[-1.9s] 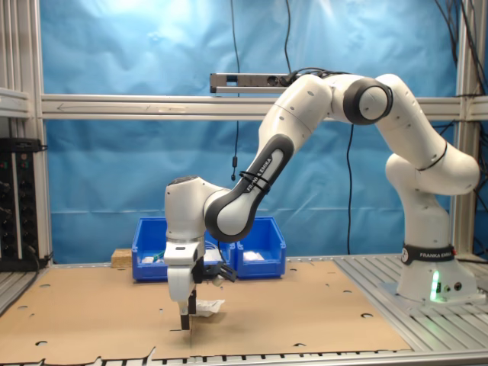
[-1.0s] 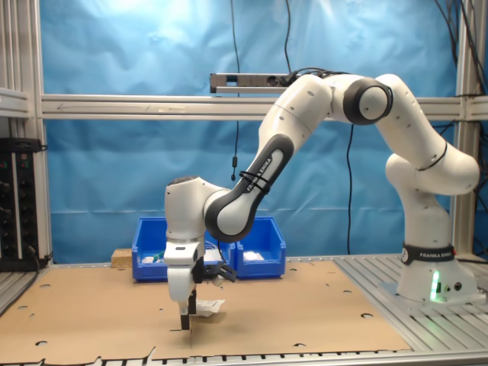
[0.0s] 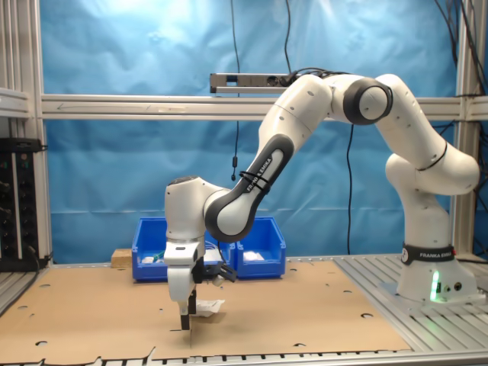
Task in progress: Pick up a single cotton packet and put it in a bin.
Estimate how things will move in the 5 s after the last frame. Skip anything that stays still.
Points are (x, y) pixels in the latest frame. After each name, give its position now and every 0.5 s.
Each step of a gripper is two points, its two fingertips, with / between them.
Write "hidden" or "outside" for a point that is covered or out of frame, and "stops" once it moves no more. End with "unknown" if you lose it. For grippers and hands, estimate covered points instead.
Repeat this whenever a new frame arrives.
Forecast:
gripper: (186, 328)/(193, 313) (186, 328)/(193, 313) (186, 328)/(193, 313) (186, 328)/(193, 313) (186, 328)/(192, 313) (179, 316)/(187, 302) (175, 297)/(183, 285) (179, 285)/(186, 274) (180, 276)/(189, 265) (183, 279)/(196, 266) (196, 281)/(210, 268)

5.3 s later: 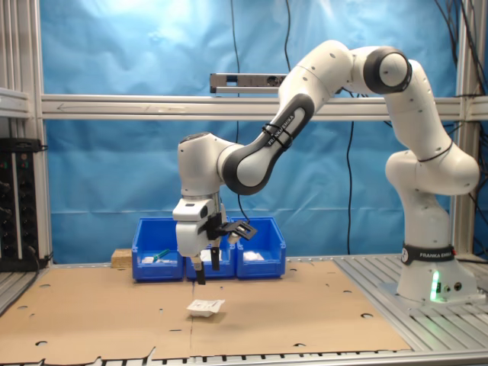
gripper: (202, 284)/(216, 270) (202, 287)/(217, 274) (207, 297)/(221, 283) (204, 306)/(217, 293) (206, 317)/(218, 304) (204, 318)/(215, 304) (203, 317)/(215, 304) (202, 317)/(213, 304) stops

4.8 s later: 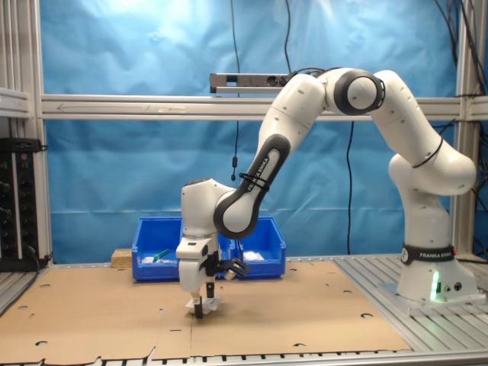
white cotton packet: (203, 306) (203, 306) (203, 306) (203, 306) (202, 305) (202, 303) (202, 302) (202, 302) (201, 298) (204, 277) (214, 246)
gripper: (200, 317)/(211, 304) (200, 316)/(211, 304) (200, 316)/(211, 303) (200, 316)/(211, 303) (200, 316)/(211, 303) (203, 311)/(207, 307) (203, 310)/(205, 308) (203, 310)/(205, 308) (203, 309)/(205, 307) (200, 285)/(202, 283) (219, 249)/(220, 247)

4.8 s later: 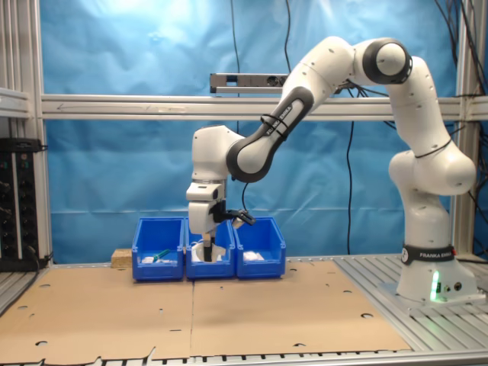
white cotton packet: (208, 252) (223, 236) (238, 219) (251, 205) (255, 205) (255, 205) (256, 205) (257, 206) (258, 206) (263, 243) (265, 259)
gripper: (208, 261)/(210, 260) (231, 233)/(232, 232) (240, 217)/(241, 216) (252, 212)/(253, 210) (257, 211)/(257, 210) (257, 211)/(258, 210) (258, 212)/(258, 211) (258, 213)/(259, 211) (258, 213)/(259, 211) (258, 214)/(259, 209) (258, 217)/(259, 207)

